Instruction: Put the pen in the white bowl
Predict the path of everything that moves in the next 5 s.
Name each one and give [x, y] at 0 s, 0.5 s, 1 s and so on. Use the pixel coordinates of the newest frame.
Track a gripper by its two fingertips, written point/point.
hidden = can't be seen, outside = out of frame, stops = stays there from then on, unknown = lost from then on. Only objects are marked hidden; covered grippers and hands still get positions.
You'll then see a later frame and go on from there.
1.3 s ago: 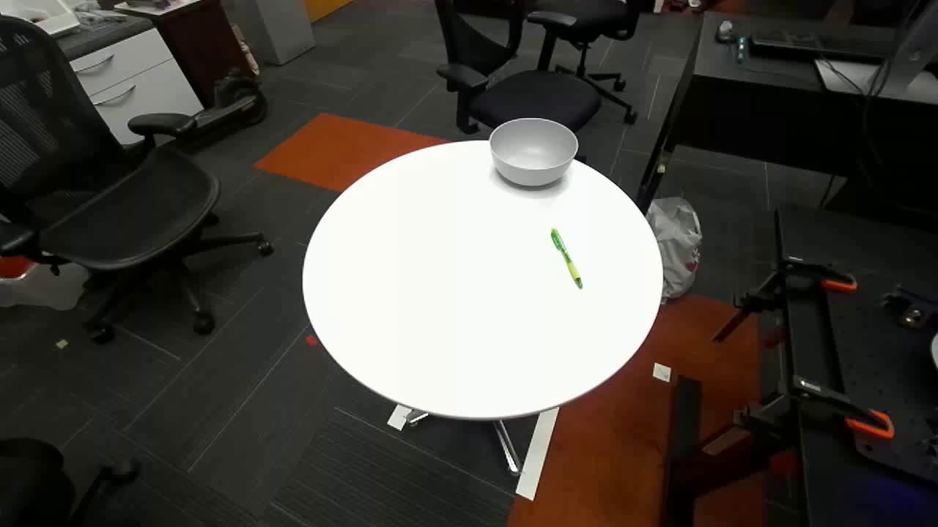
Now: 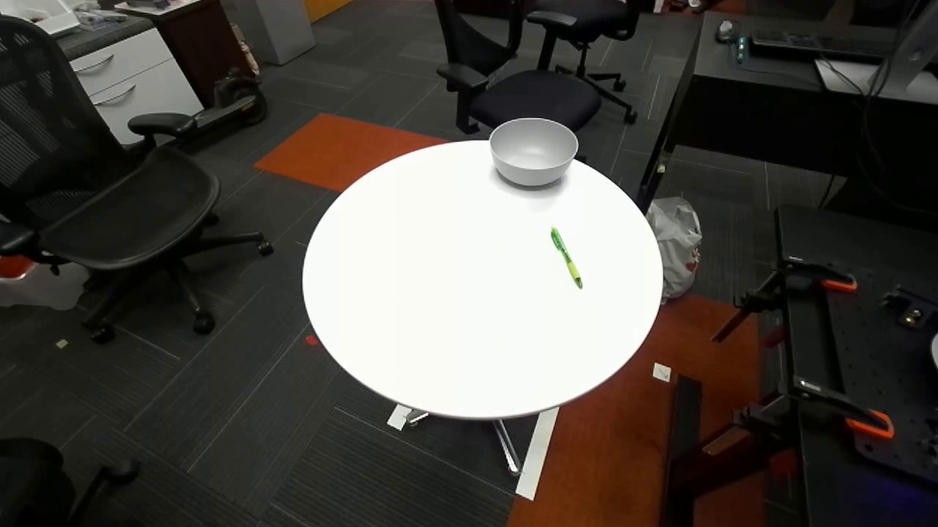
green pen: [566, 258] [566, 258] [566, 258] [566, 258] [566, 258] [566, 258] [566, 258] [566, 258] [564, 257] [552, 232] [533, 161]
gripper: outside [714, 34]/[674, 73] [683, 121]/[635, 152] [668, 178]/[615, 206] [625, 218]/[572, 238] [602, 229]/[551, 246] [590, 238]/[540, 252] [589, 245]/[544, 258] [569, 251]/[552, 255] [551, 238]/[545, 239] [534, 157]/[528, 159]

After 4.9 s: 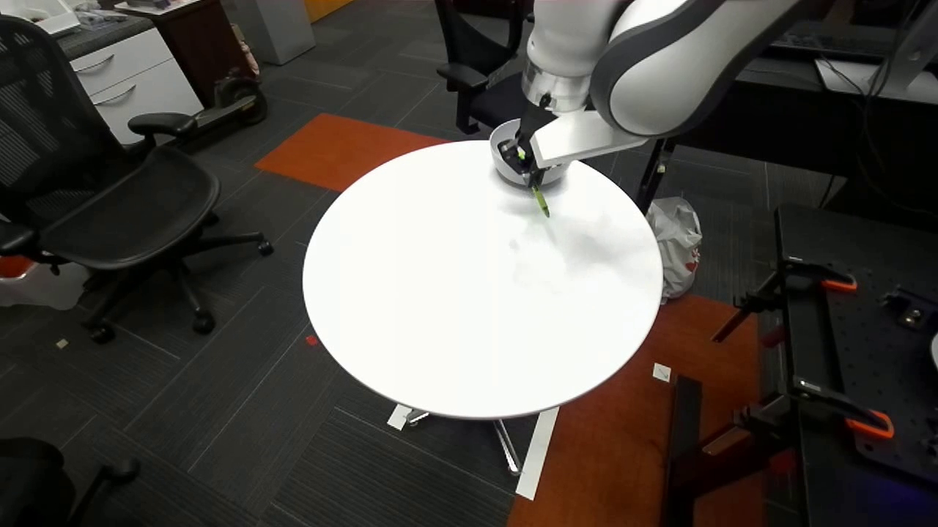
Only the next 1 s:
green pen: [533, 183] [532, 128] [528, 116]
gripper: [535, 181]/[529, 182] [534, 121]/[528, 122] [530, 107]/[524, 108]

